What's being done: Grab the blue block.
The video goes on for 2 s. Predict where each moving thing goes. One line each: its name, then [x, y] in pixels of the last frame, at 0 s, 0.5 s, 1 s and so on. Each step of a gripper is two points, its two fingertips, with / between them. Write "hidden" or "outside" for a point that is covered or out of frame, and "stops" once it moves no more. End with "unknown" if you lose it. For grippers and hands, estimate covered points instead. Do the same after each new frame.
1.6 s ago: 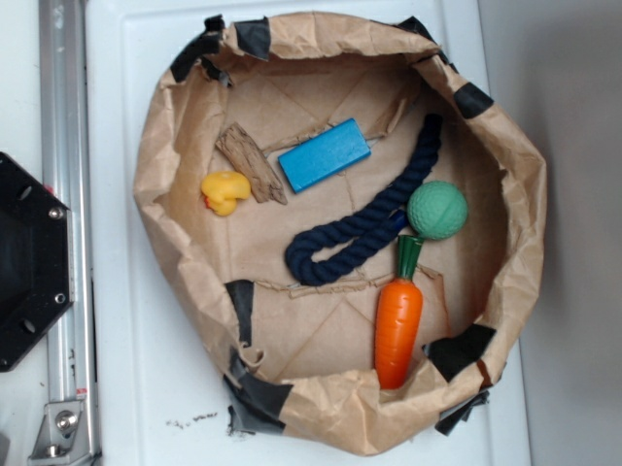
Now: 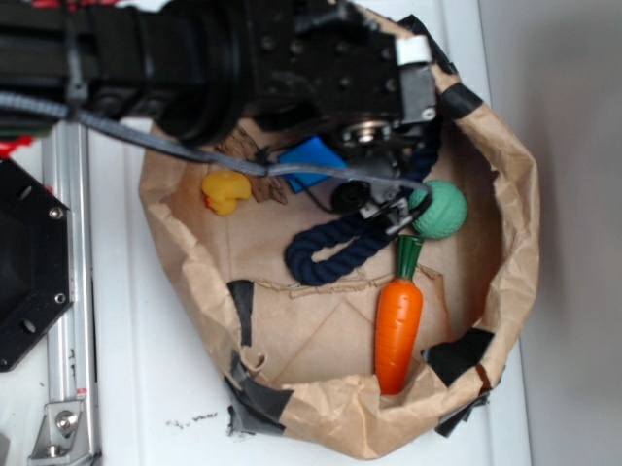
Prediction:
black robot gripper: [381, 202]/[340, 126] [346, 205]/[306, 126] [343, 203]/[307, 125] [338, 201]/[311, 132] [332, 190]/[312, 139]

